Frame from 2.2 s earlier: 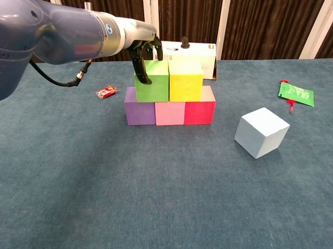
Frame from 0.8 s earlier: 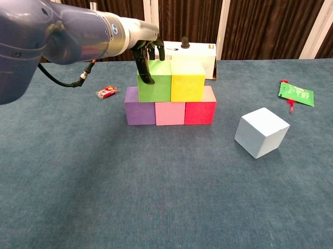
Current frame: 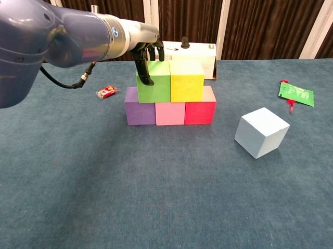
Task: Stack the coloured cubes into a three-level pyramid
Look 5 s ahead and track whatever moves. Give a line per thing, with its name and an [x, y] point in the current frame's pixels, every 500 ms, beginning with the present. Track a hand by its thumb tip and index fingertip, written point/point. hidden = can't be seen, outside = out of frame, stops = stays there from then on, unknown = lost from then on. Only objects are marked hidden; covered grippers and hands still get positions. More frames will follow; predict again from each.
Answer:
light blue cube: [262, 132] [262, 132] [262, 132] [262, 132] [262, 132] [262, 132] [262, 132] [262, 132] [261, 132] [266, 123] [284, 97]
left robot hand: [152, 84]/[162, 61] [151, 82]/[163, 55] [150, 71]/[165, 39] outside outside outside outside outside outside outside outside
right robot hand: outside outside outside outside [332, 129]/[309, 79] [309, 135]/[273, 86] [287, 137]/[248, 95] [274, 138]/[239, 105] [268, 139]/[240, 112] [274, 129]/[250, 106] [292, 100]/[267, 77]

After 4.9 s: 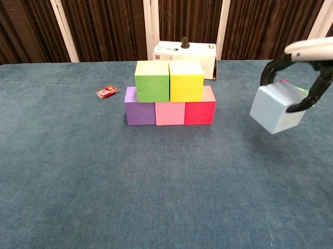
light blue cube: [279, 106] [263, 44] [199, 28] [163, 35] [161, 39] [160, 43] [161, 47] [164, 47] [168, 47] [170, 48] [170, 49]
right robot hand: [287, 110]/[263, 87] [267, 41]/[249, 23] [194, 22]/[187, 5] [153, 31]/[156, 13] [150, 38]/[158, 18] [150, 43]/[160, 22] [151, 46]/[163, 26] [154, 45]/[166, 26] [158, 45]/[169, 26] [160, 47]/[171, 27] [160, 48]/[171, 28]

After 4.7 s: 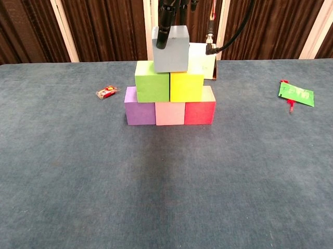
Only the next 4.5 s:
right robot hand: [161, 47]/[172, 27] [159, 48]/[170, 28] [159, 49]/[170, 28] [161, 49]/[171, 25] [162, 49]/[171, 24] [163, 48]/[171, 21] [166, 41]/[175, 12] [182, 20]/[193, 3] [252, 6]/[253, 0] outside

